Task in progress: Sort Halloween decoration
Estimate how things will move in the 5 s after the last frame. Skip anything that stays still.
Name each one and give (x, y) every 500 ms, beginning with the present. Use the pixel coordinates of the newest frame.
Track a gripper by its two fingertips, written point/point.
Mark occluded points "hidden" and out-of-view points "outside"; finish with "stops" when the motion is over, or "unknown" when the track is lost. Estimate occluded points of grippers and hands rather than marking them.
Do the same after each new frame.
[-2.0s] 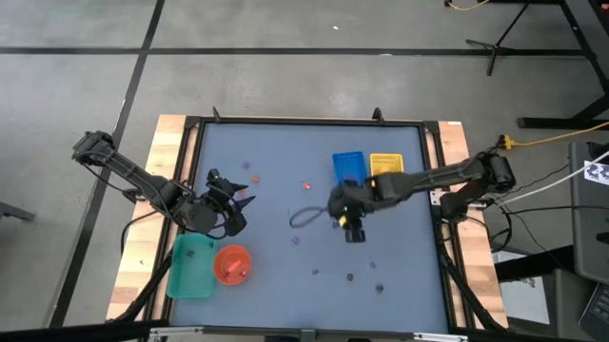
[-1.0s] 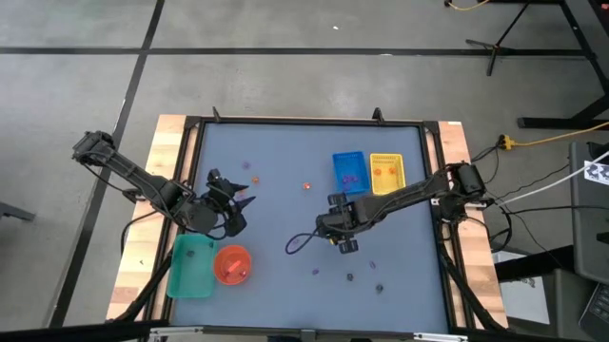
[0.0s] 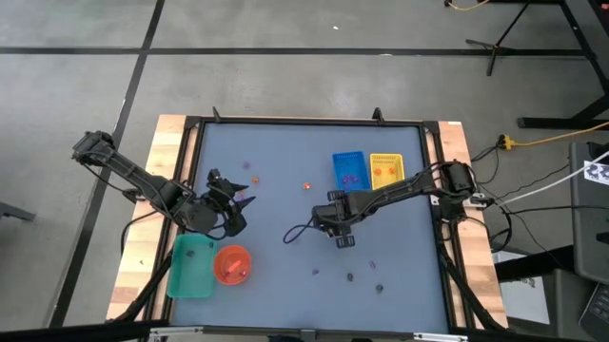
robot's left gripper: (251, 188)/(255, 198) (251, 188)/(256, 198) (251, 188)/(256, 198) (251, 188)/(256, 198) (253, 192)/(255, 204) (261, 209)/(260, 221) (268, 218)/(266, 229) (270, 215)/(268, 227) (271, 216)/(269, 227) (272, 214)/(270, 226) (272, 213)/(271, 221)
robot's right gripper: (335, 226)/(334, 217) (336, 228)/(335, 219) (336, 228)/(335, 220) (335, 227)/(335, 222) (310, 224)/(310, 219) (284, 222)/(284, 217) (271, 225)/(272, 220) (269, 224)/(270, 219) (266, 223)/(266, 218) stops

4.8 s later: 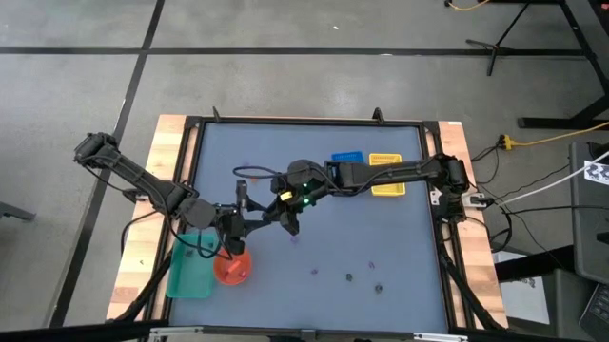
small dark skull decoration: (264, 218) (264, 218) (264, 217) (265, 216) (267, 217) (265, 219) hidden hidden hidden hidden (206, 277)
robot's left gripper: (272, 212)/(271, 223) (272, 215)/(271, 220) (272, 215)/(271, 220) (272, 215)/(271, 220) (272, 214)/(271, 220) (268, 218)/(268, 224) (240, 245)/(239, 250) (204, 267)/(204, 271) (195, 266)/(196, 270) (198, 260)/(201, 268) (210, 251)/(213, 259)
robot's right gripper: (264, 220)/(265, 215) (264, 220)/(265, 215) (264, 220)/(265, 216) (264, 222)/(265, 212) (269, 228)/(270, 218) (292, 225)/(293, 214) (294, 223)/(295, 211) (295, 223)/(295, 211) (295, 223)/(295, 211) (299, 225)/(298, 212) (307, 203)/(307, 190)

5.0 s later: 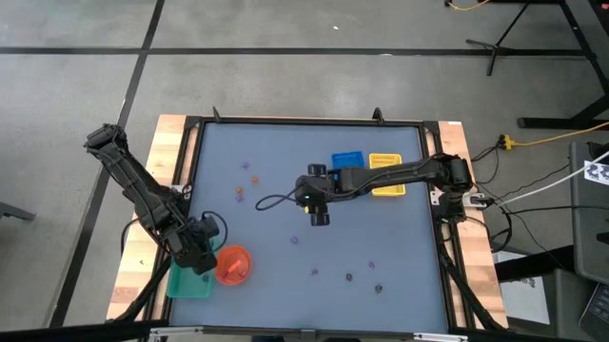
robot's right gripper: (307, 203)/(307, 190) (306, 191)/(306, 179) (303, 191)/(302, 180) (302, 190)/(302, 178) (303, 190)/(303, 179) (303, 190)/(304, 184) (303, 190)/(304, 185) (306, 186)/(306, 181) (330, 179)/(330, 174) (359, 182)/(359, 176) (380, 178)/(380, 173)

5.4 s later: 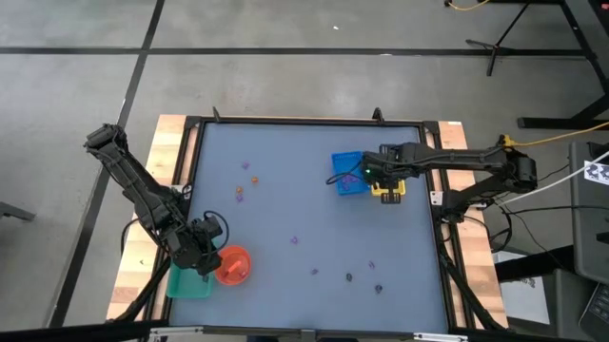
robot's left gripper: (218, 252)/(221, 261) (221, 250)/(224, 258) (223, 248)/(226, 256) (250, 236)/(252, 246) (290, 248)/(291, 261) (313, 265)/(312, 277) (316, 261)/(316, 272) (320, 267)/(319, 279) (315, 267)/(315, 277) stops

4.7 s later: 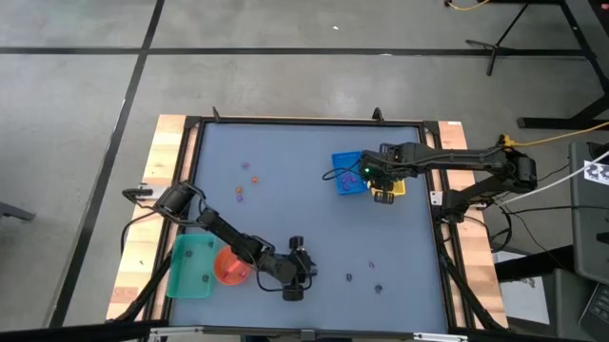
small dark purple decoration: (315, 272) (315, 272) (315, 272) (315, 273) (313, 271) (292, 268) hidden hidden hidden hidden hidden
robot's left gripper: (317, 267)/(317, 274) (317, 269)/(317, 272) (317, 270)/(317, 271) (316, 273)/(316, 274) (314, 271)/(314, 272) (282, 272)/(282, 273) (244, 278)/(244, 279) (230, 270)/(231, 272) (232, 261)/(235, 267) (244, 251)/(247, 259) (249, 246)/(252, 255)
robot's right gripper: (378, 181)/(379, 172) (378, 181)/(379, 172) (378, 181)/(379, 172) (377, 181)/(379, 172) (377, 181)/(379, 172) (374, 180)/(376, 172) (362, 182)/(364, 173) (349, 187)/(350, 178) (343, 197)/(342, 188) (329, 202)/(328, 194) (319, 230)/(314, 221)

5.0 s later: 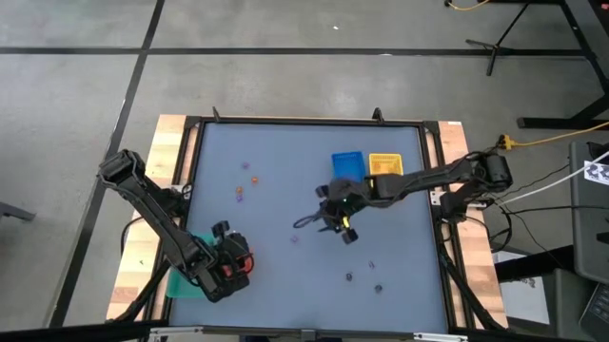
robot's right gripper: (319, 230)/(314, 221) (306, 238)/(304, 228) (295, 236)/(298, 227) (293, 242)/(296, 233) (294, 244)/(296, 235) (290, 246)/(293, 238) (289, 246)/(291, 238) (280, 248)/(282, 239) (283, 248)/(285, 239) stops

